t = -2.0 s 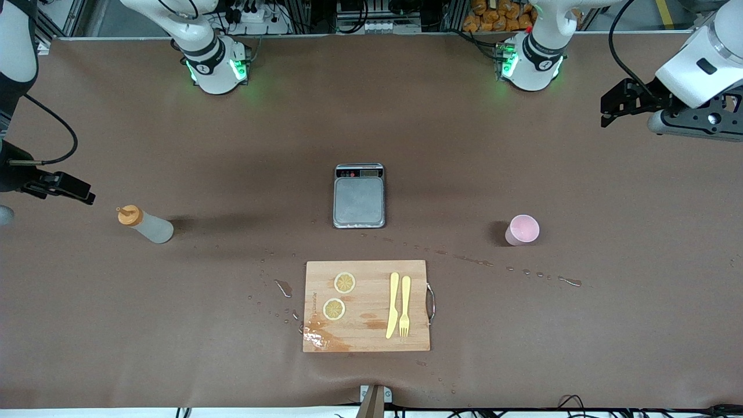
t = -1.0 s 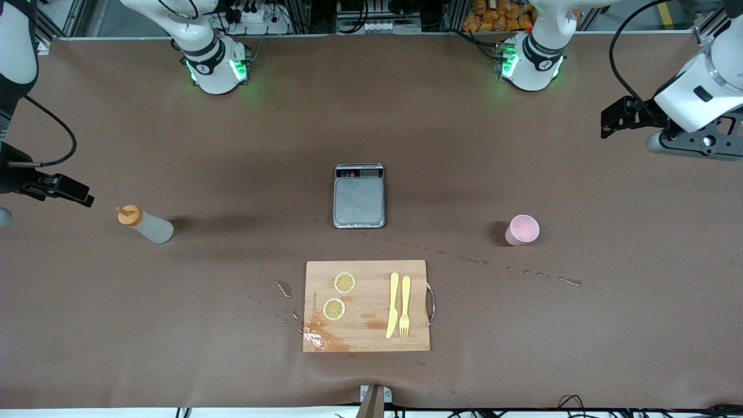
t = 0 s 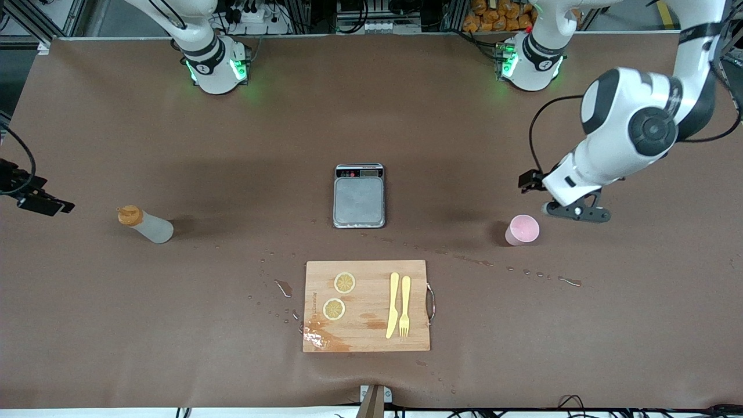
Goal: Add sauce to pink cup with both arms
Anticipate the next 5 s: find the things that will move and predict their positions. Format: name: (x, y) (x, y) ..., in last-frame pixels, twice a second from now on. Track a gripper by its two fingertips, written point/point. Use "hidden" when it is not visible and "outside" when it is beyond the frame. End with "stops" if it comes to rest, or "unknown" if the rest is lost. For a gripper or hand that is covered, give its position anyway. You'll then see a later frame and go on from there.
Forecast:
pink cup: (522, 230) (522, 230) (522, 230) (522, 230) (522, 230) (522, 231) (526, 237) (521, 238) (479, 226) (426, 212) (395, 207)
robot's left gripper: (523, 190)/(559, 196) (507, 206)/(540, 211) (514, 219)/(546, 225) (522, 228)/(554, 234) (521, 228)/(553, 234) (524, 229)/(543, 233) (534, 236)/(535, 236) (536, 243)/(538, 243) (497, 230)/(498, 230) (423, 206)/(425, 206) (380, 191)/(381, 191)
robot's right gripper: (44, 184)/(69, 208) (46, 186)/(56, 214) (74, 204)/(73, 234) (117, 217)/(111, 248) (128, 218)/(123, 248) (142, 216)/(138, 246) (147, 215)/(144, 245) (150, 213)/(149, 242) (155, 218)/(154, 235) (158, 222)/(158, 237) (161, 231)/(161, 244)

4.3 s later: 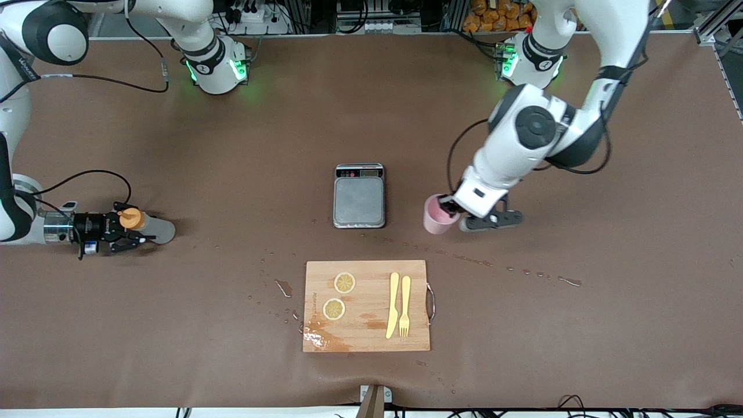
pink cup: (439, 215) (408, 209) (377, 203) (347, 198) stops
sauce bottle with orange cap: (149, 226) (153, 231) (158, 235) (162, 239) (172, 238) (184, 237) (197, 236) (233, 221) (260, 206) (279, 193) (286, 187)
robot's left gripper: (452, 214)/(453, 214) (395, 197)/(396, 197) (364, 189)/(365, 189) (357, 197)/(358, 197) (359, 195)/(361, 195) (348, 193)/(367, 192) (355, 194)/(390, 189) (422, 218)/(459, 208) (492, 213)/(533, 205) (551, 194)/(595, 192) (597, 159)/(644, 161)
robot's right gripper: (155, 218)/(155, 236) (162, 228)/(162, 243) (162, 231)/(163, 244) (166, 232)/(168, 246) (175, 232)/(176, 247) (179, 231)/(181, 246) (198, 225)/(199, 240) (229, 212)/(229, 227) (255, 196)/(254, 211) (264, 180)/(262, 195) (265, 174)/(263, 188)

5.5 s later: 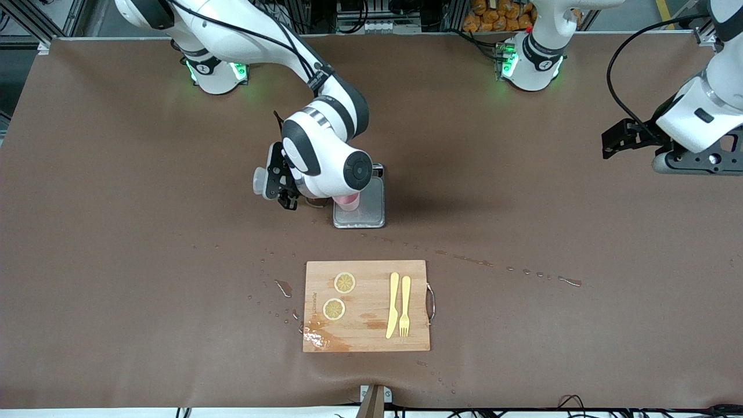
sauce bottle with orange cap: (295, 183) (297, 183) (297, 184) (293, 189) (276, 197) (247, 203) (206, 201) (164, 200) (145, 199) (149, 201) (153, 202)
robot's right gripper: (277, 176)/(275, 190) (279, 175)/(277, 189) (279, 175)/(277, 189) (276, 179)/(274, 193) (266, 189)/(266, 204) (237, 194)/(239, 210) (196, 202)/(201, 217) (154, 196)/(160, 210) (147, 190)/(151, 203) (153, 192)/(156, 204) (153, 192)/(158, 212)

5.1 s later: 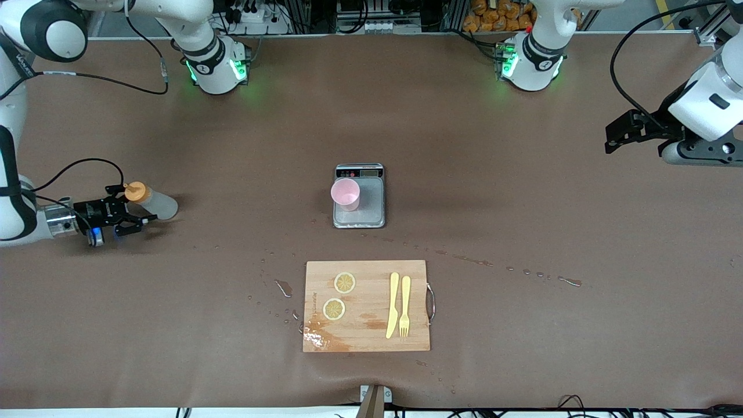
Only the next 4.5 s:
robot's right gripper: (150, 192)/(156, 214) (116, 195)/(125, 222) (83, 199)/(102, 225) (73, 196)/(101, 215) (67, 190)/(104, 200) (39, 168)/(84, 172) (32, 171)/(80, 172) (34, 177)/(82, 178) stops

